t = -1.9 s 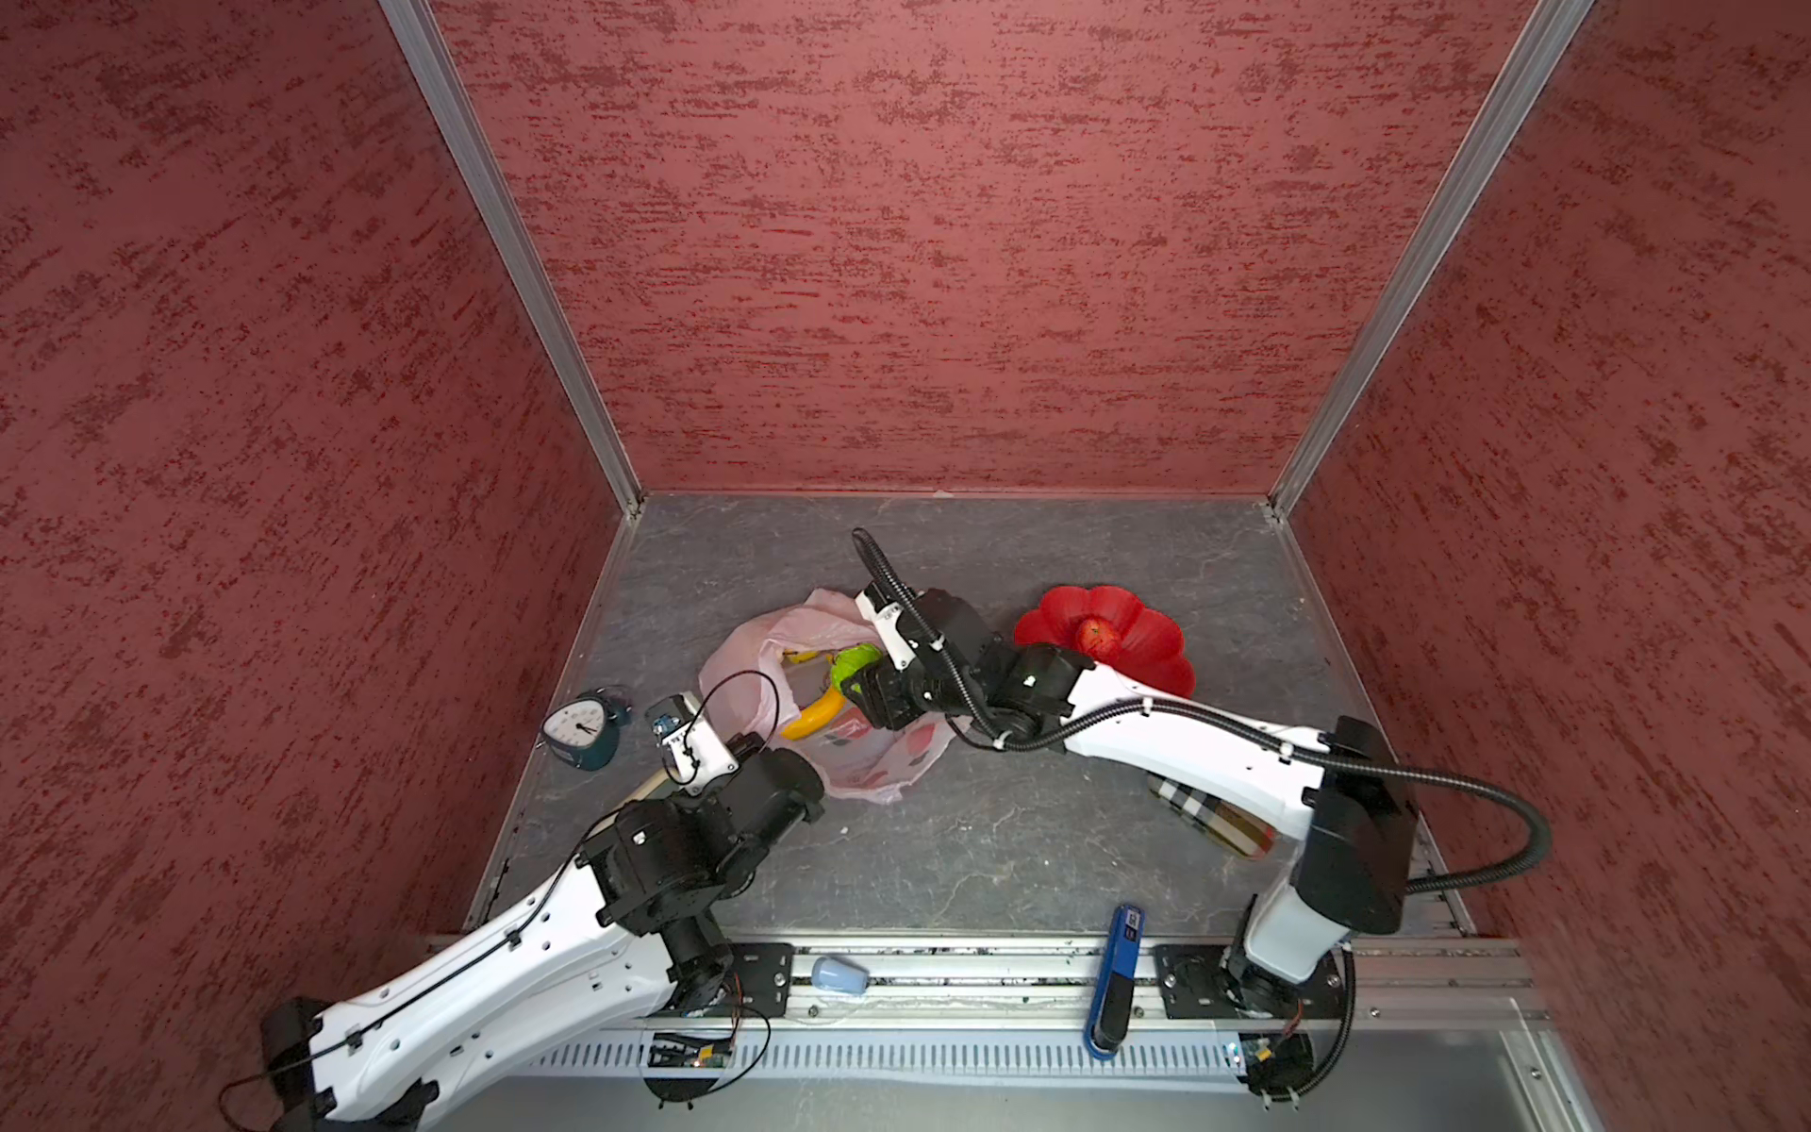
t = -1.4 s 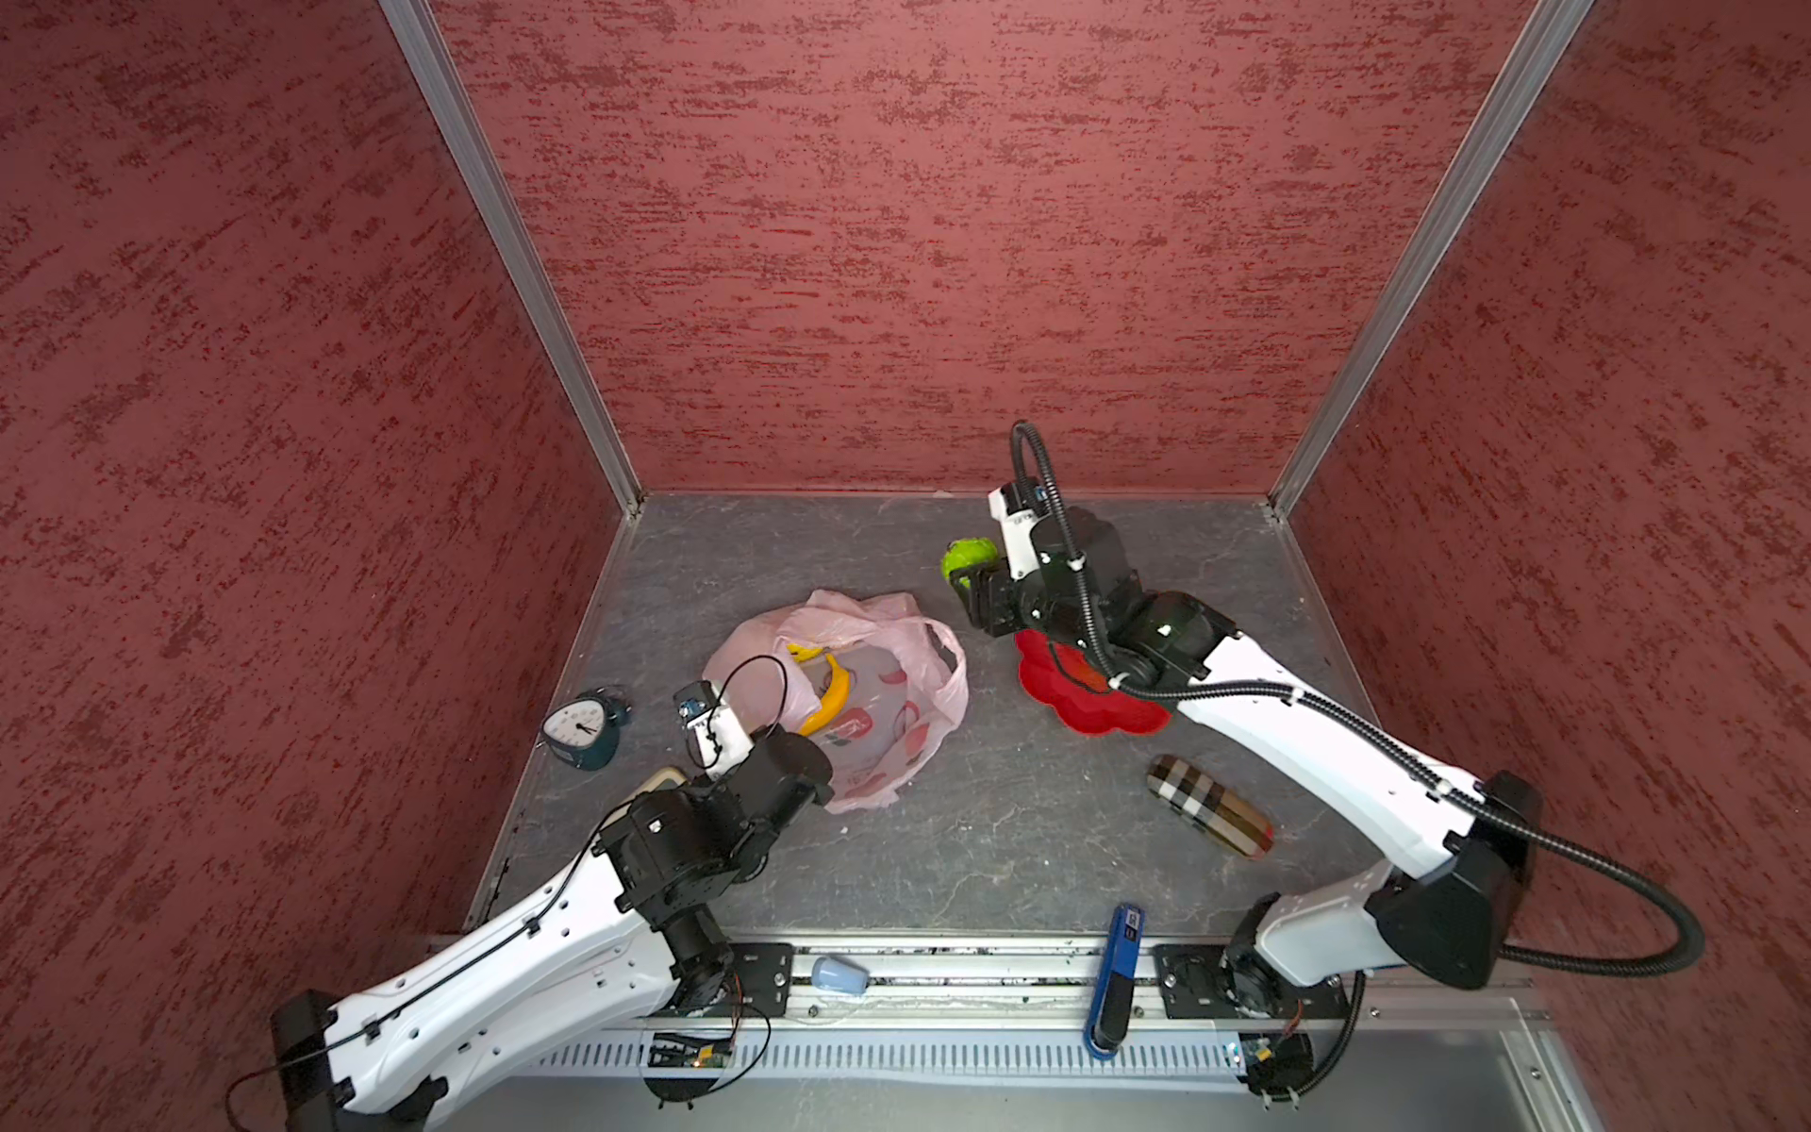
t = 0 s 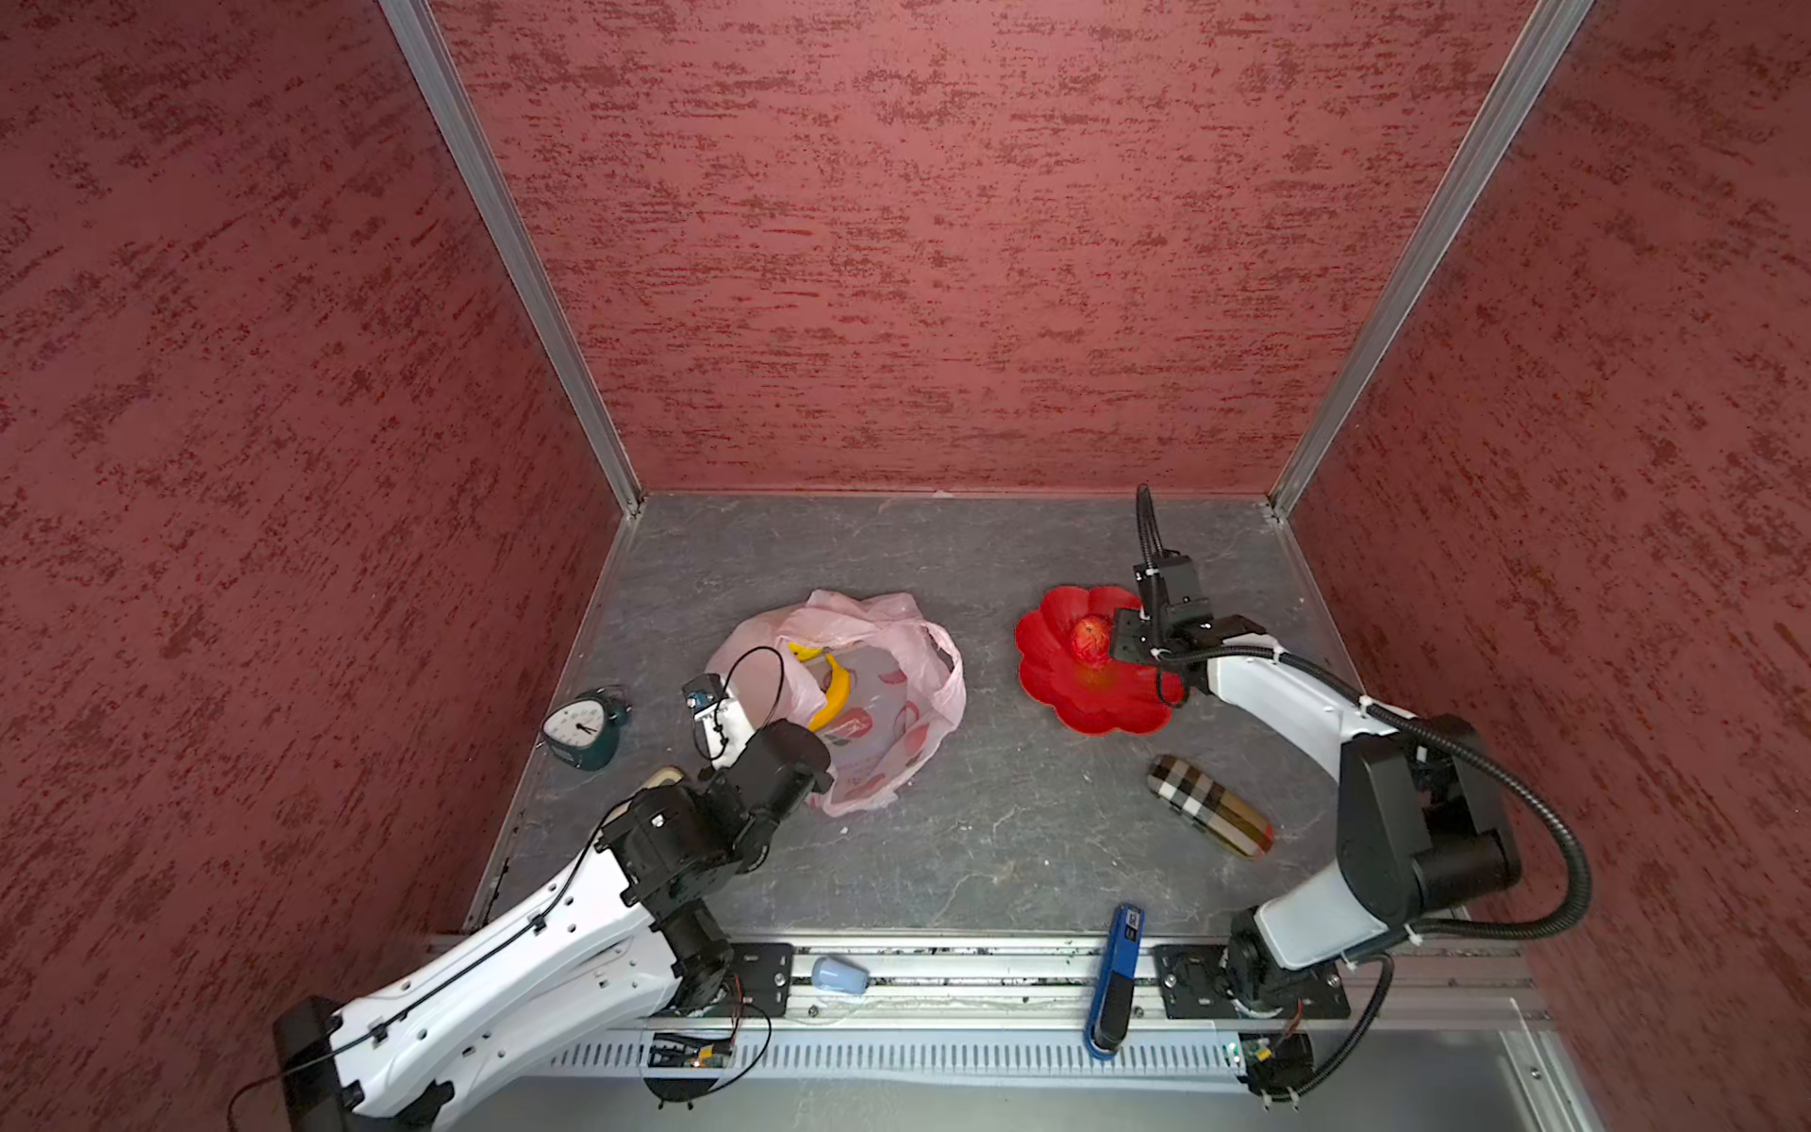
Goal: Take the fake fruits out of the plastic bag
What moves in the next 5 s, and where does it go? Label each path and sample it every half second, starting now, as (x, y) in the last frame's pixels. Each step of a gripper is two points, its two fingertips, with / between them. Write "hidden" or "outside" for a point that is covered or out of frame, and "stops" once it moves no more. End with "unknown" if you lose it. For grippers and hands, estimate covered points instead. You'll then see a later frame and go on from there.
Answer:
robot's left gripper: (774, 730)/(776, 729) (776, 731)/(778, 730) (772, 733)/(774, 732) (769, 734)/(771, 733) (768, 735)/(770, 734) (760, 731)/(762, 730) (739, 761)/(741, 760) (735, 764)/(737, 762) (742, 745)/(744, 744) (731, 752)/(733, 750) (744, 759)/(746, 758)
robot's right gripper: (1117, 632)/(1157, 638) (1116, 642)/(1154, 648) (1113, 648)/(1152, 654) (1113, 648)/(1151, 654) (1111, 642)/(1158, 650) (1120, 625)/(1166, 633) (967, 614)/(1009, 601) (836, 709)/(869, 692) (813, 712)/(845, 699) (826, 672)/(860, 665) (823, 642)/(860, 639)

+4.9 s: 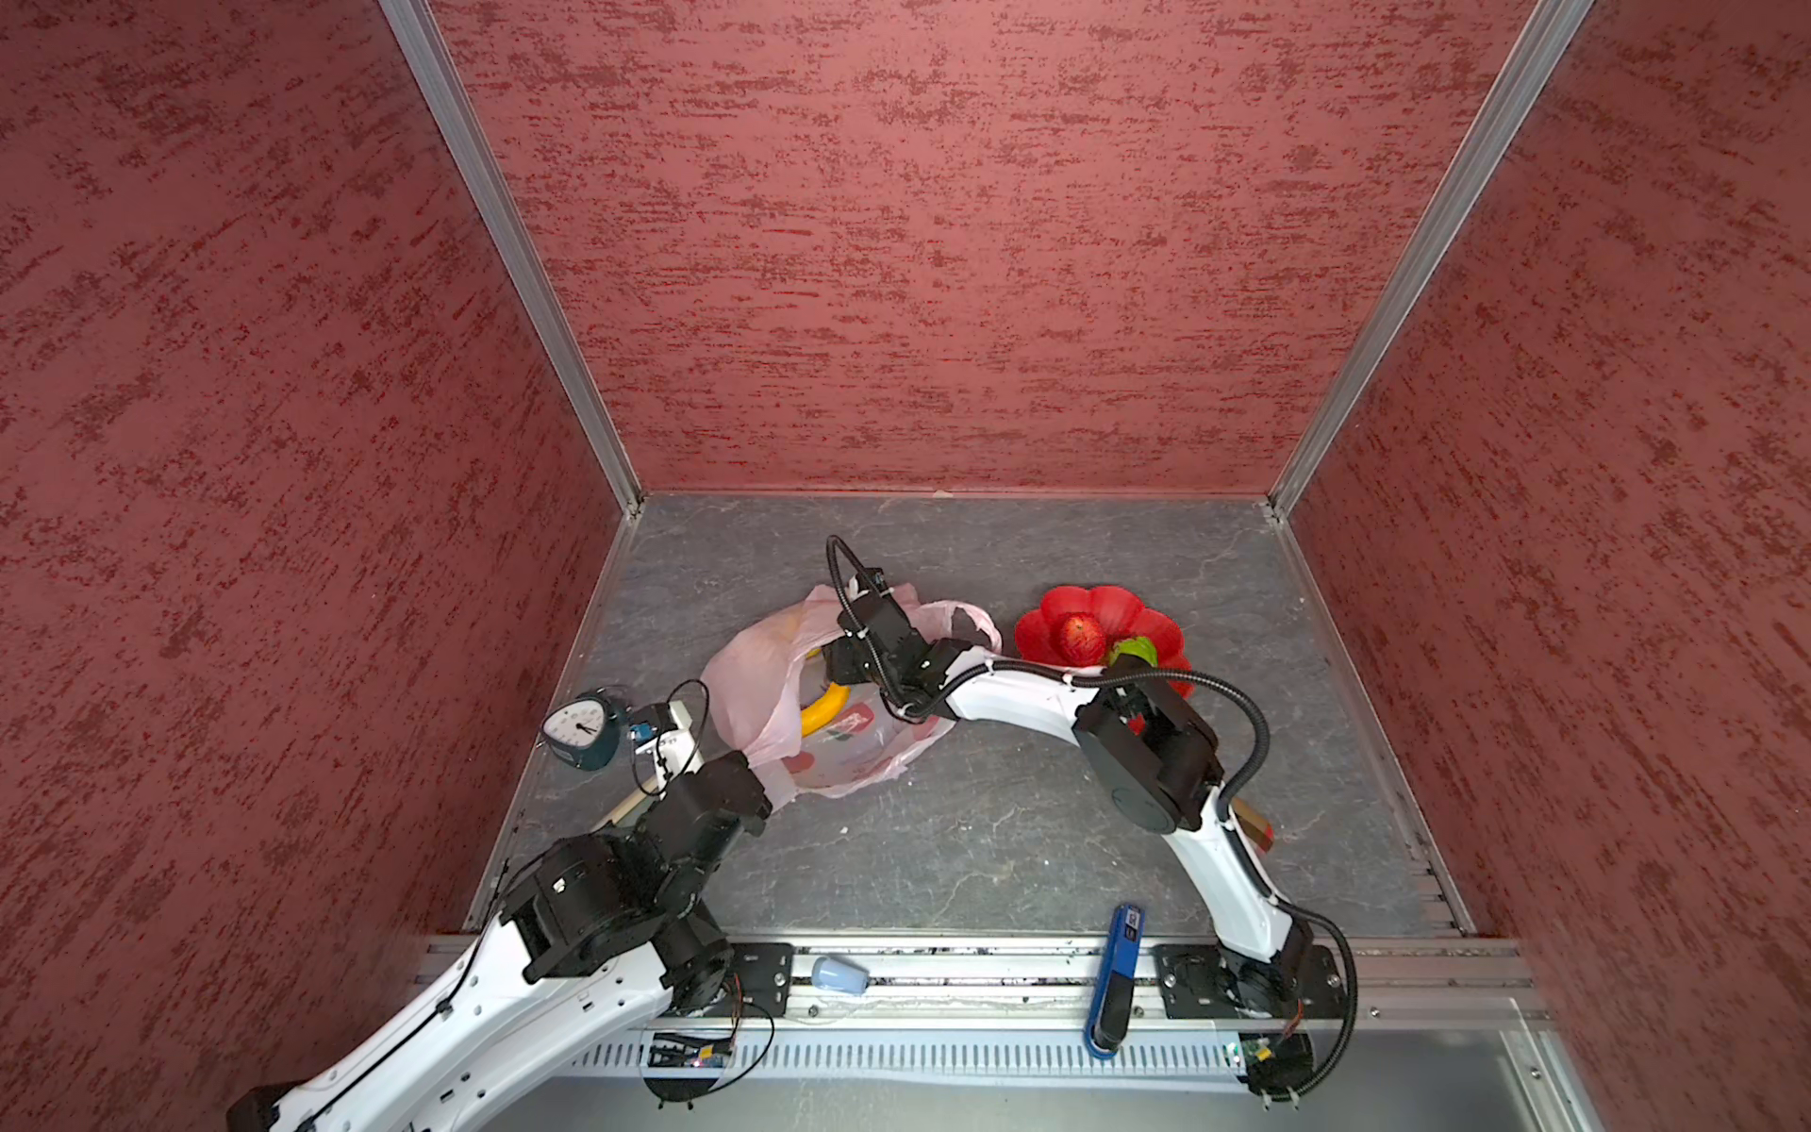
yellow banana: (826, 699) (823, 702) (819, 704) (822, 704) (825, 700) (821, 702) (821, 702) (827, 714) (845, 699) (869, 674) (891, 662)
robot's right gripper: (825, 645)/(863, 641) (803, 652)/(835, 651) (794, 662)/(819, 662) (798, 662)/(822, 663) (821, 656)/(852, 651) (806, 693)/(839, 688) (808, 692)/(842, 687) (823, 685)/(840, 683) (844, 650)/(861, 649) (879, 625)/(896, 623) (904, 612)/(921, 609)

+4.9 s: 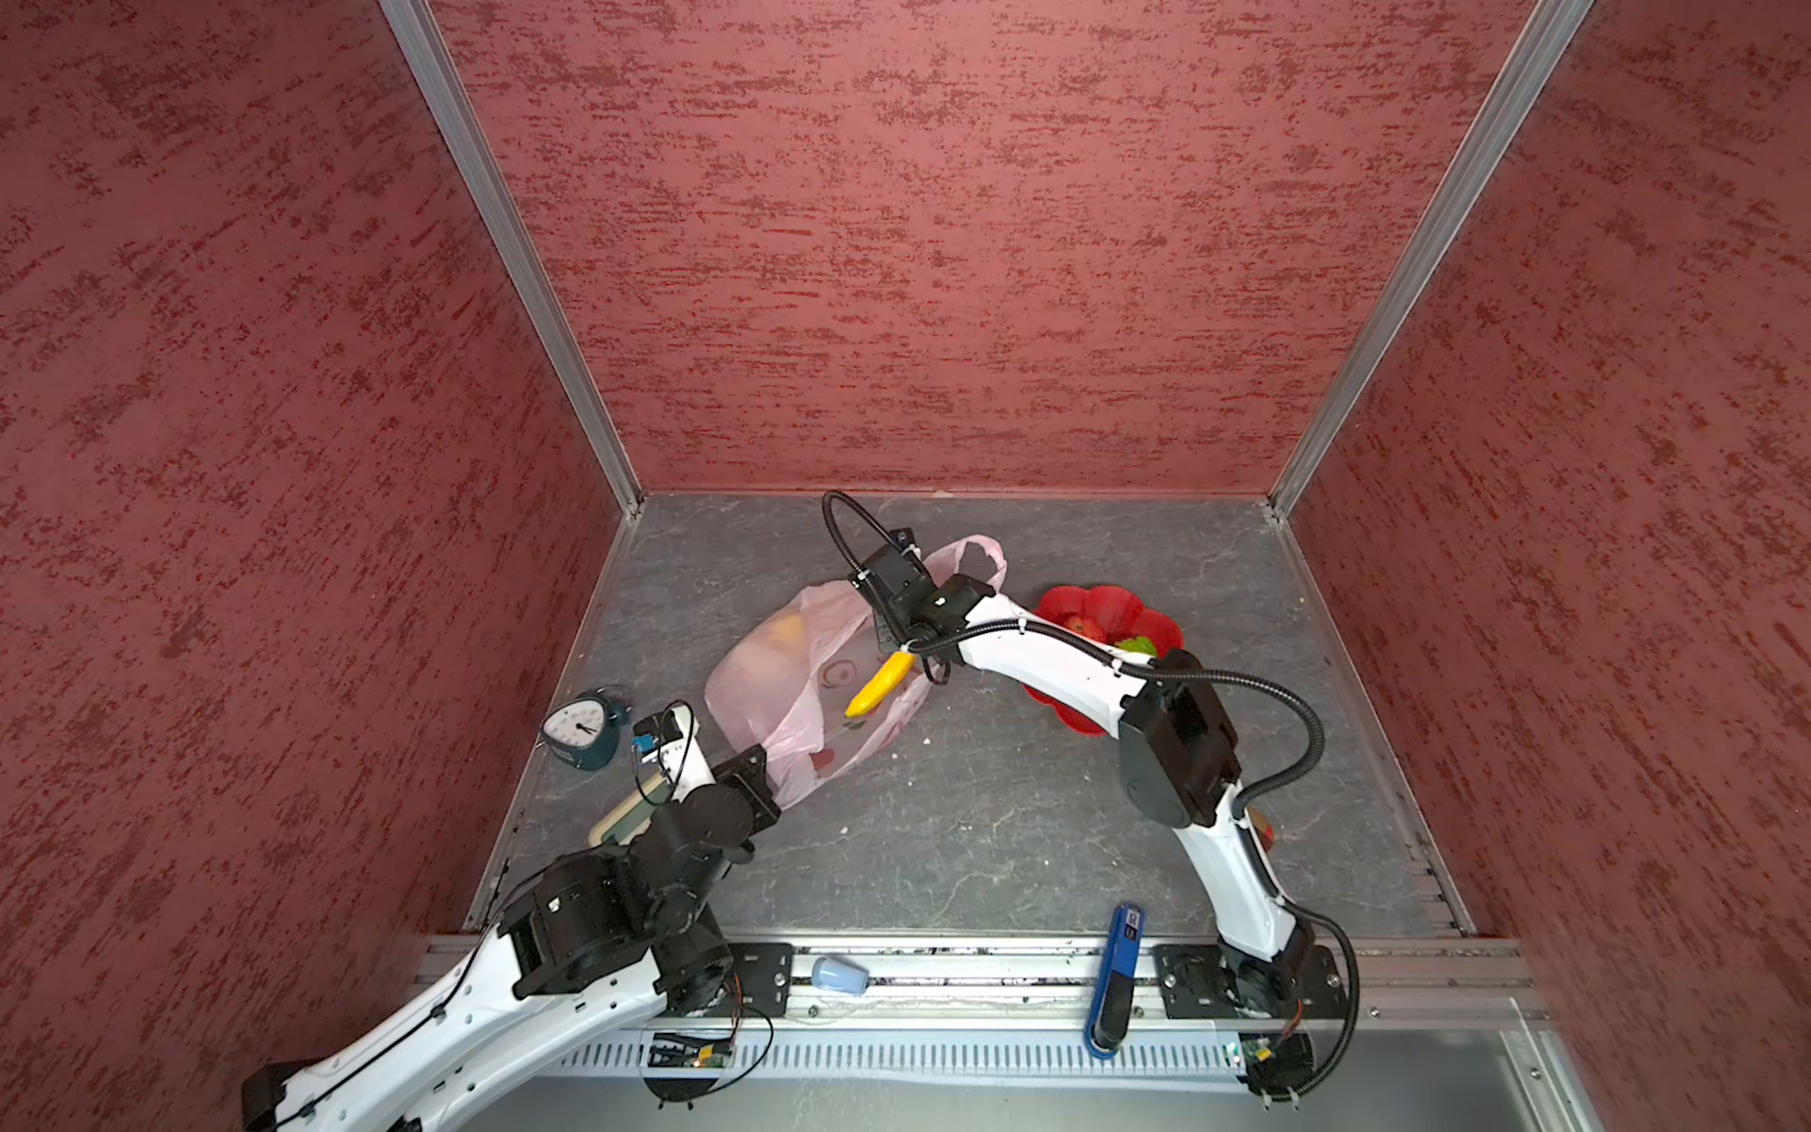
yellow banana: (891, 665) (888, 648) (914, 691) (1058, 574) (1123, 674) (1119, 674) (1112, 691) stops
robot's left gripper: (762, 752)/(764, 751) (793, 757)/(794, 756) (789, 715)/(791, 714) (791, 713)/(792, 712) (787, 715)/(789, 714) (774, 719)/(776, 718) (771, 722)/(773, 721) stops
robot's right gripper: (904, 613)/(920, 610) (897, 593)/(915, 589) (914, 629)/(932, 624) (1073, 521)/(1093, 523) (1156, 638)/(1173, 646) (1158, 648)/(1173, 659) (1158, 668)/(1173, 678) (1155, 667)/(1170, 679) (1149, 669)/(1168, 683) (1145, 665)/(1165, 680) (1042, 541)/(1082, 538)

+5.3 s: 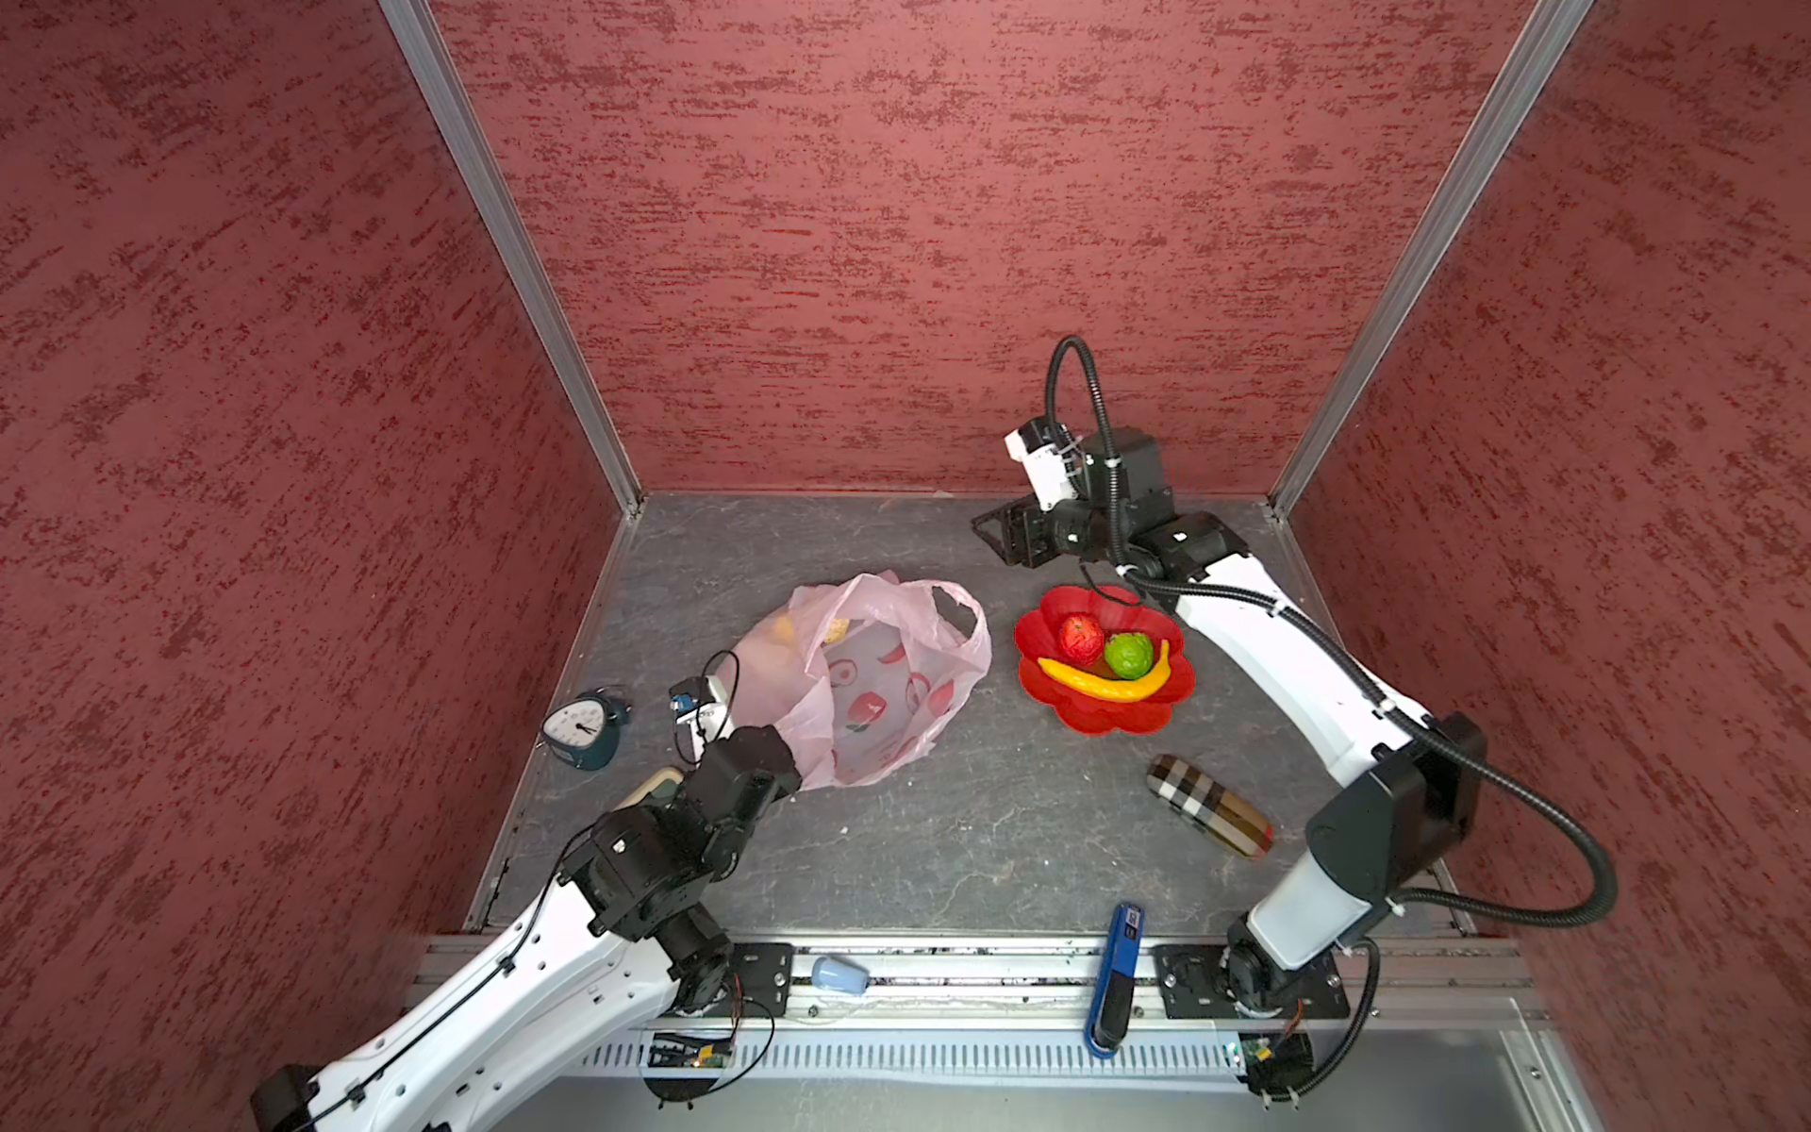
pink plastic bag: (857, 676) (857, 676) (855, 673) (849, 638) (855, 580) (872, 610) (872, 656) (865, 668) (867, 672) (878, 675) (883, 676)
yellow lemon: (784, 625) (784, 625) (786, 625) (806, 621) (849, 597) (864, 591) (869, 606) stops
beige round fruit: (832, 625) (832, 625) hidden hidden (880, 589) (897, 580) (901, 602) (906, 614) stops
robot's left gripper: (769, 734)/(771, 733) (776, 738)/(778, 737) (773, 737)/(775, 736) (766, 641)/(768, 639) (742, 510)/(743, 509) (760, 535)/(761, 534) (784, 693)/(786, 692) (766, 718)/(768, 717) (763, 716)/(765, 715) (753, 699)/(755, 698) (759, 692)/(761, 691)
robot's right gripper: (971, 527)/(1006, 510) (896, 608)/(925, 586) (914, 615)/(924, 609) (926, 544)/(926, 543) (919, 450)/(919, 450) (936, 515)/(937, 515) (931, 627)/(945, 620) (939, 604)/(980, 577) (923, 593)/(965, 548) (944, 616)/(994, 571) (931, 627)/(969, 574)

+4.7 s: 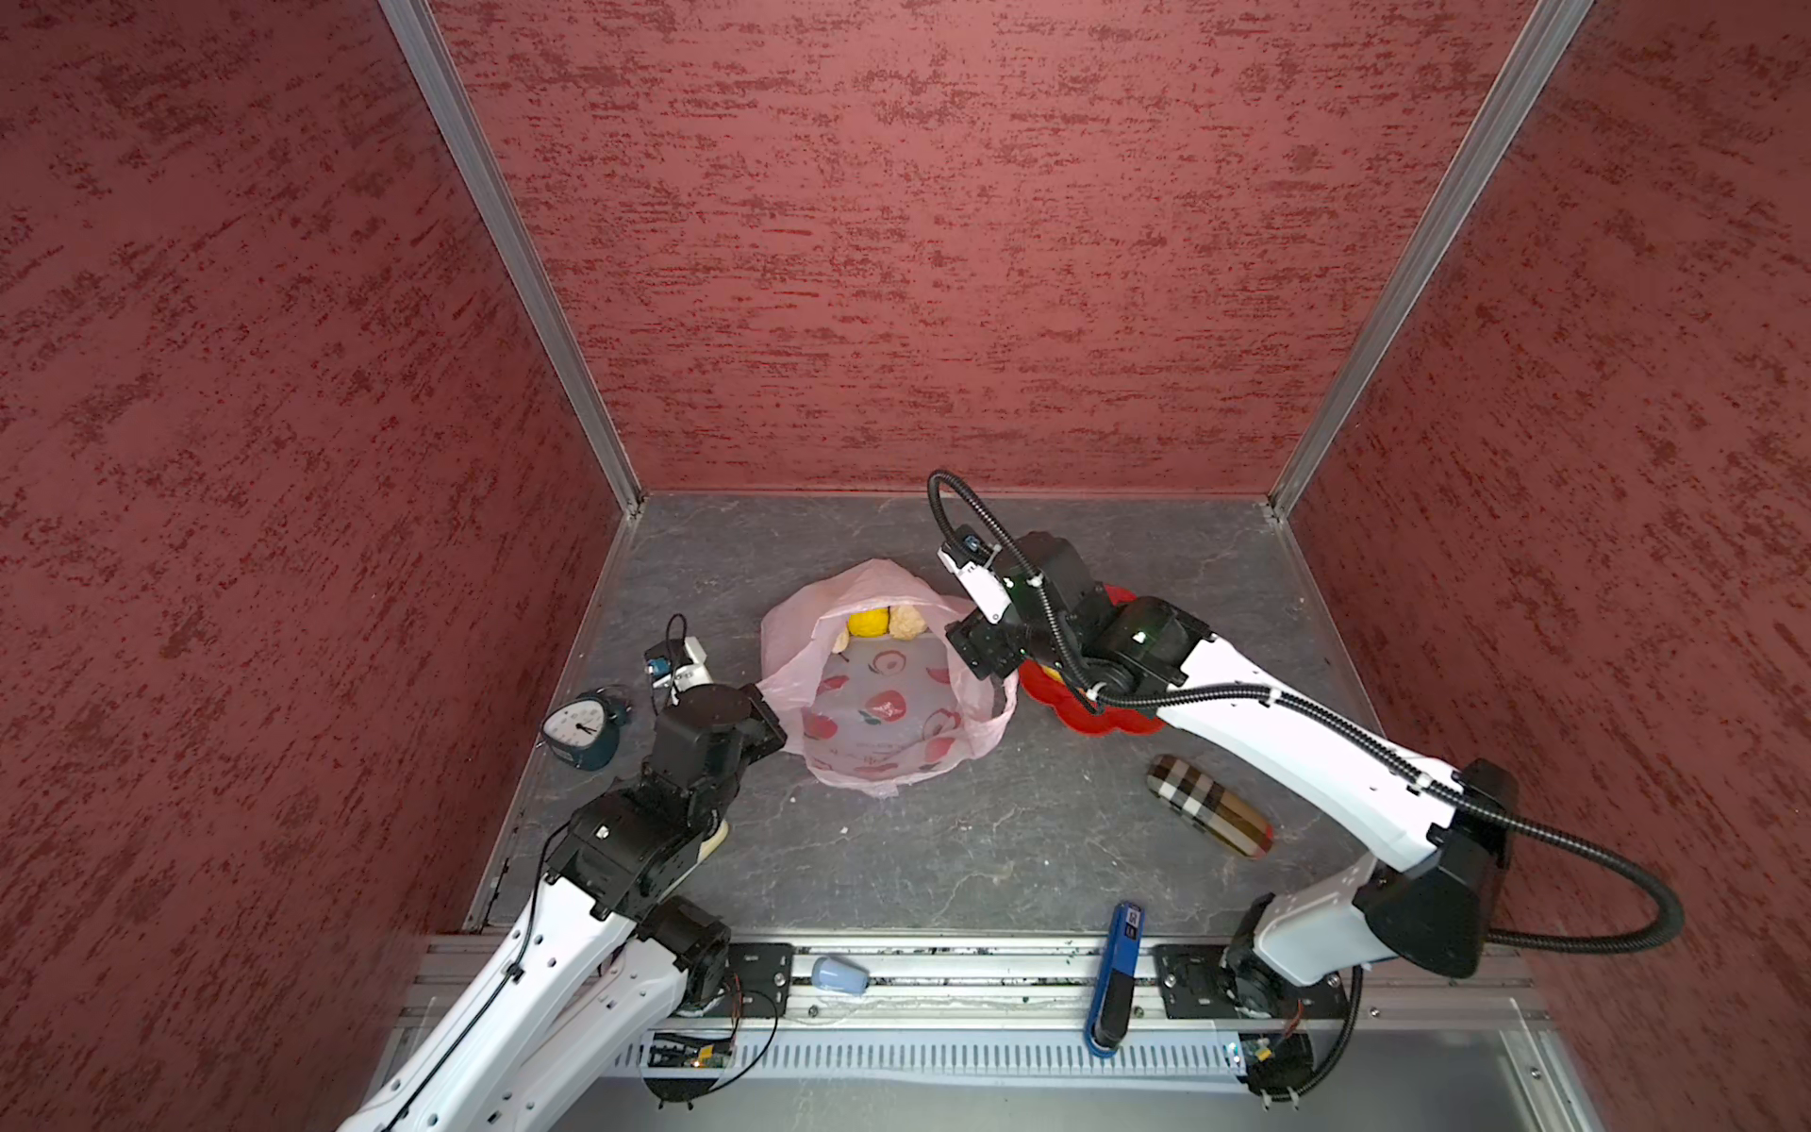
yellow lemon: (869, 617) (869, 617) (869, 617) (869, 619) (876, 661) (878, 695) (877, 705) (877, 707) (877, 707) (877, 707) hidden
beige round fruit: (905, 617) (905, 617) hidden (905, 620) (921, 659) (925, 679) (923, 682) (923, 688) (923, 688) hidden hidden
beige oblong fruit: (835, 634) (835, 634) (835, 634) (835, 636) (840, 659) (845, 669) stops
robot's right gripper: (948, 632)/(996, 585) (918, 633)/(949, 580) (910, 610)/(934, 564) (924, 575)/(926, 571) (900, 564)/(901, 563) (896, 565)/(898, 563) (887, 560)/(889, 557) (888, 595)/(919, 561) (919, 636)/(977, 590) (835, 656)/(874, 626) (867, 718)/(903, 700)

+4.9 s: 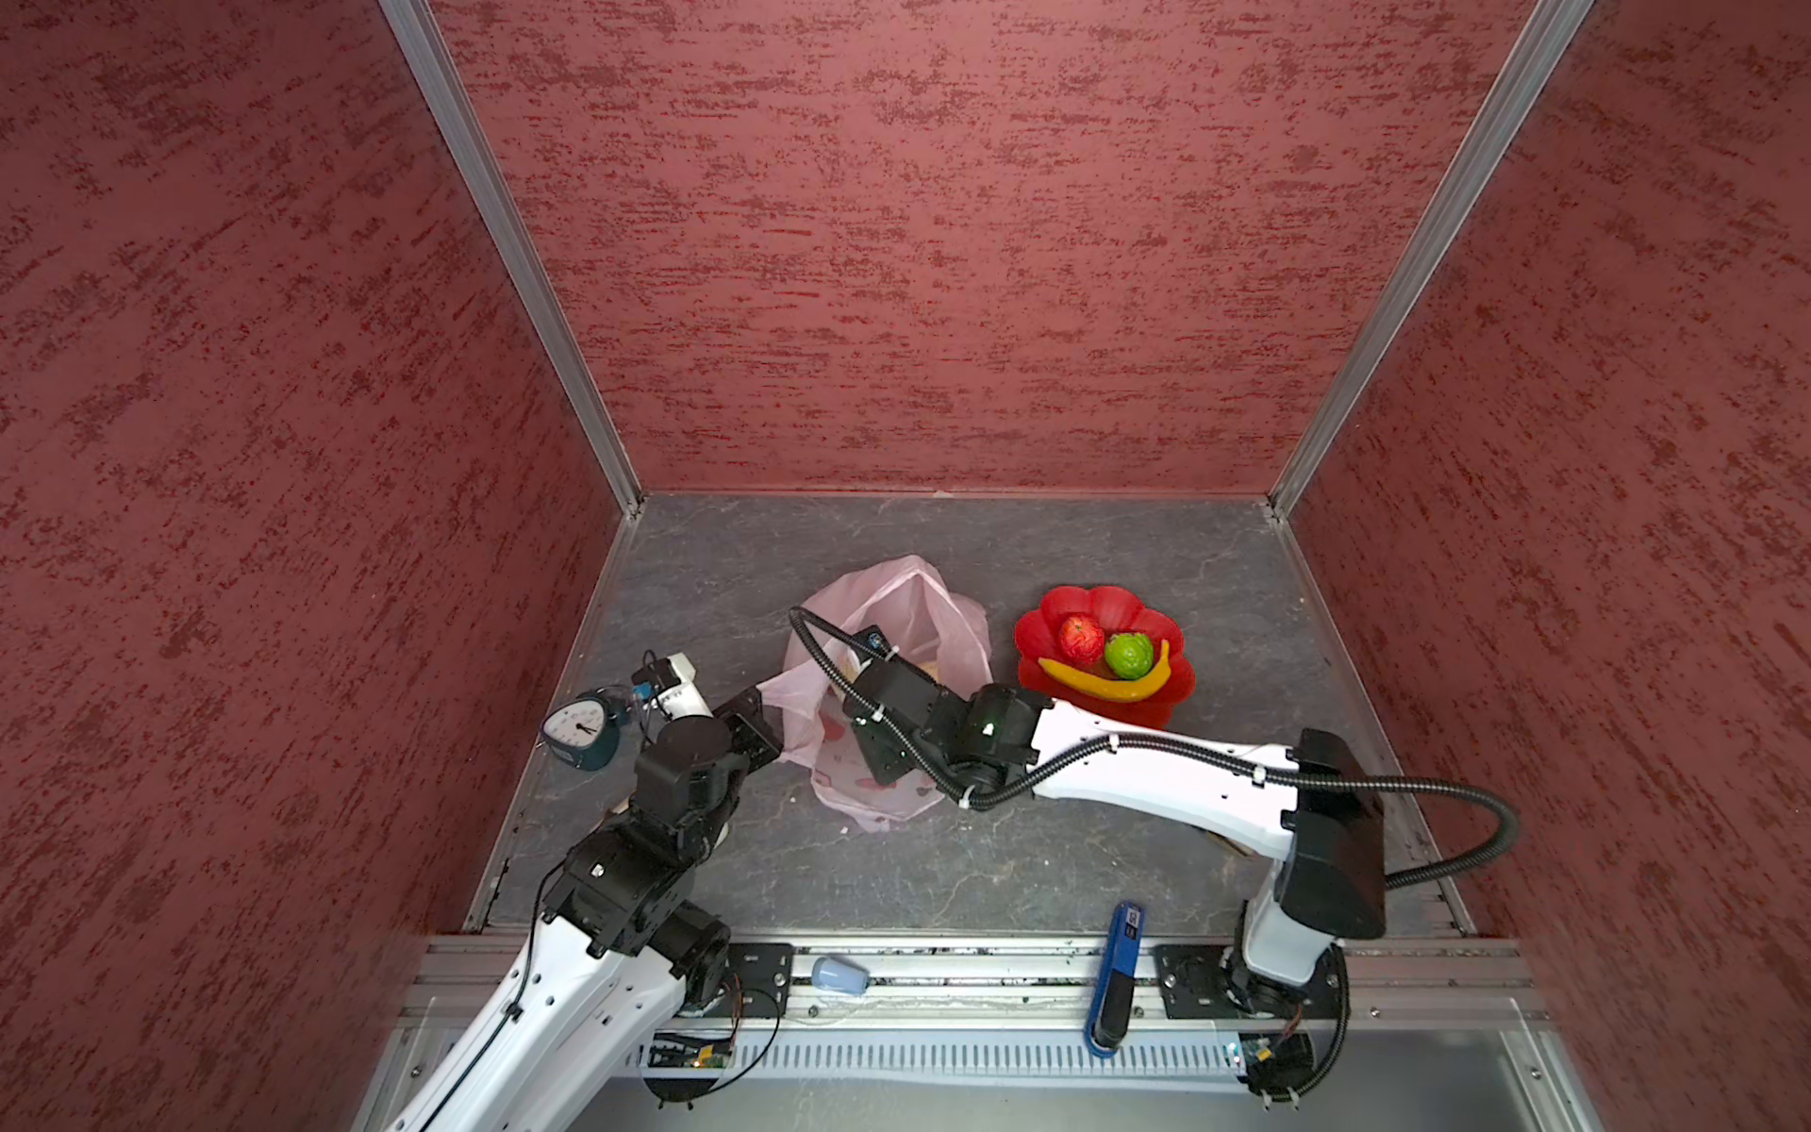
yellow lemon: hidden hidden hidden hidden hidden hidden hidden (869, 699) (905, 649) (979, 572) (1095, 557)
robot's right gripper: (861, 730)/(896, 710) (865, 704)/(908, 691) (855, 699)/(905, 688) (855, 709)/(907, 697) (854, 708)/(903, 698) (861, 708)/(903, 698) (862, 705)/(897, 696) (857, 716)/(891, 701) (870, 716)/(902, 693) (962, 591)/(1000, 575) (1091, 558)/(1131, 557)

